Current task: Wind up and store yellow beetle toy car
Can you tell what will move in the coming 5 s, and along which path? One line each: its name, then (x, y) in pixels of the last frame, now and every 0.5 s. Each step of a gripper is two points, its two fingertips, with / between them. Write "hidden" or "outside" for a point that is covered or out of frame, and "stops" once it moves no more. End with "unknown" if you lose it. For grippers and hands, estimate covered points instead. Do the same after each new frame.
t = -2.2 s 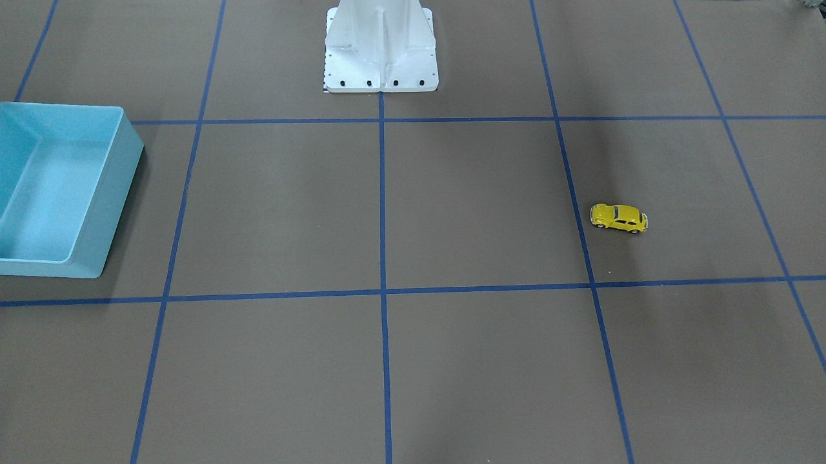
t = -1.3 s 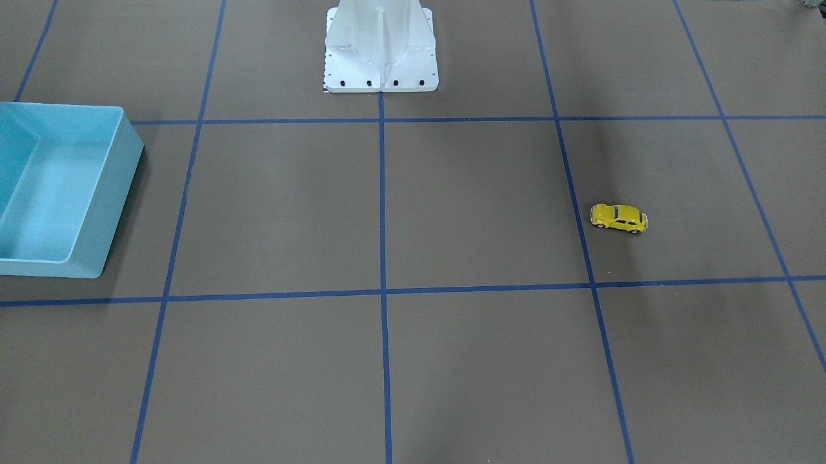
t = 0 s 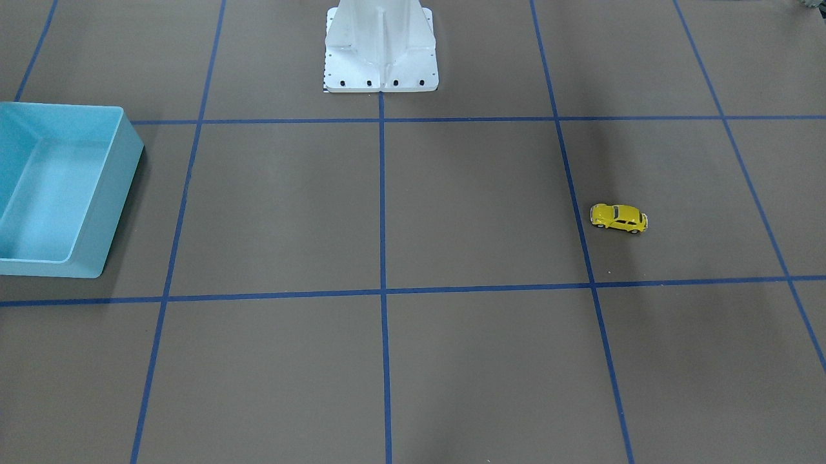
robot's left gripper: outside outside outside outside outside outside outside outside outside (825, 186)/(772, 156) (782, 202)/(735, 168)

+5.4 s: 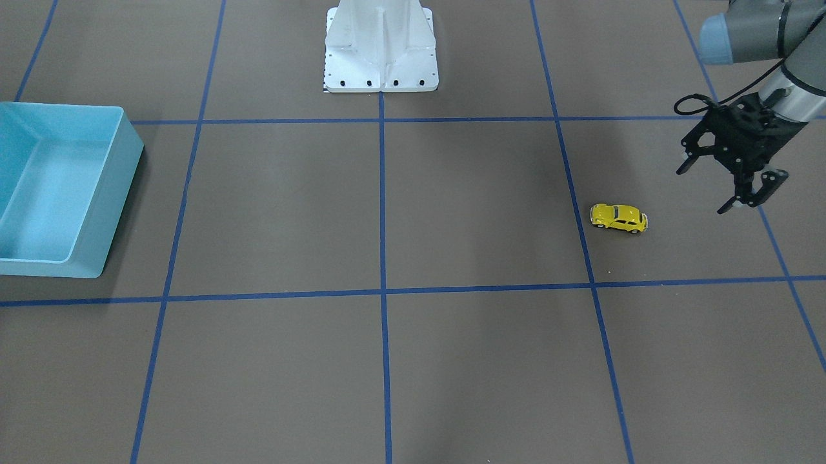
robot's left gripper: (721, 210)/(683, 175) (656, 209)/(629, 174) (625, 201)/(604, 165) (602, 195)/(593, 159) (600, 198)/(592, 161) (609, 207)/(600, 172) (608, 214)/(602, 179) (608, 221)/(603, 185) (617, 233)/(611, 197) (612, 242)/(606, 206) (608, 239)/(603, 203)

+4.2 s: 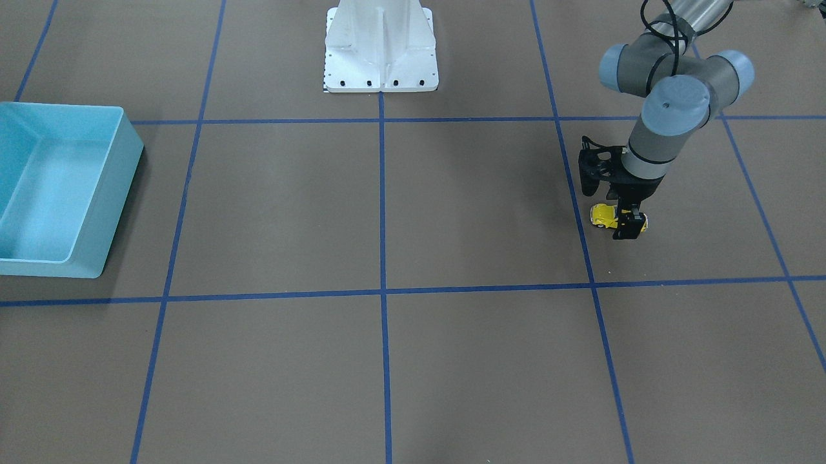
robot's left gripper: (616, 238)/(610, 202) (610, 241)/(605, 205) (608, 239)/(604, 202) (610, 239)/(605, 203) (610, 235)/(606, 202) (605, 231)/(603, 207) (600, 230)/(598, 205) (597, 228)/(595, 207) (597, 226)/(595, 207) stops

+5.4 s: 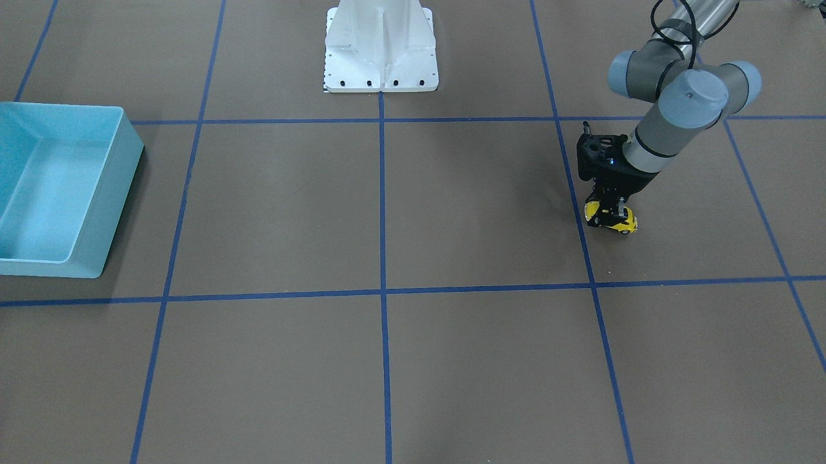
yellow beetle toy car: (610, 217) (612, 216) (613, 216) (615, 215) (623, 213) (632, 211) (639, 210) (646, 210) (652, 209) (658, 208) (663, 208)
robot's left gripper: (590, 224)/(589, 205) (587, 224)/(585, 205) (591, 223)/(588, 204) (599, 225)/(595, 205) (608, 222)/(604, 203) (616, 220)/(612, 200) (622, 222)/(618, 202) (627, 221)/(623, 202) (633, 222)/(628, 202) (641, 221)/(636, 201) (645, 219)/(640, 199)

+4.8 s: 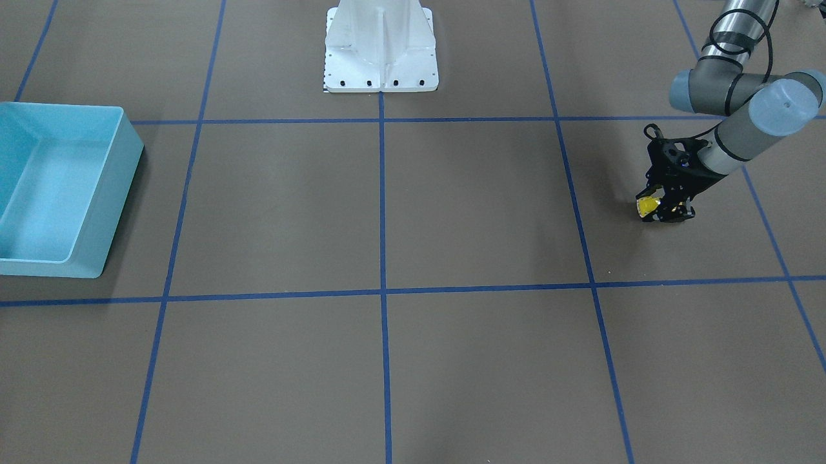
yellow beetle toy car: (662, 208) (665, 208) (669, 208) (653, 207) (594, 207) (466, 205) (296, 202) (228, 201) (160, 201) stops
robot's left gripper: (645, 219)/(639, 200) (646, 219)/(641, 200) (650, 220)/(644, 201) (653, 220)/(648, 201) (661, 224)/(649, 190) (662, 223)/(651, 188) (669, 219)/(650, 184) (693, 218)/(663, 185) (721, 211)/(683, 183) (764, 199)/(723, 176) (807, 178)/(764, 165)

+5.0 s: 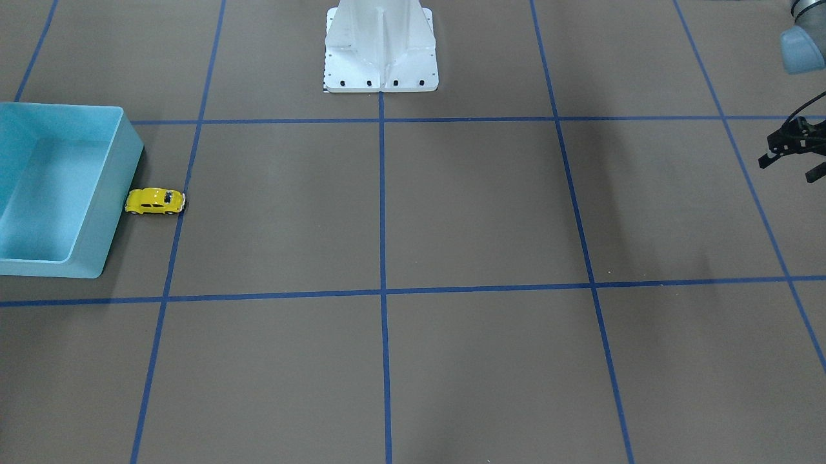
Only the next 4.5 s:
robot's left gripper: (806, 179)/(763, 165) outside/(796, 150) outside outside outside outside outside stops
robot's right gripper: outside outside (103, 209)/(71, 257) (165, 177)/(152, 222) (161, 173)/(155, 217) (158, 171)/(160, 213) (163, 173)/(167, 213) (162, 174)/(166, 214) (155, 174)/(156, 213) (152, 175)/(150, 214)

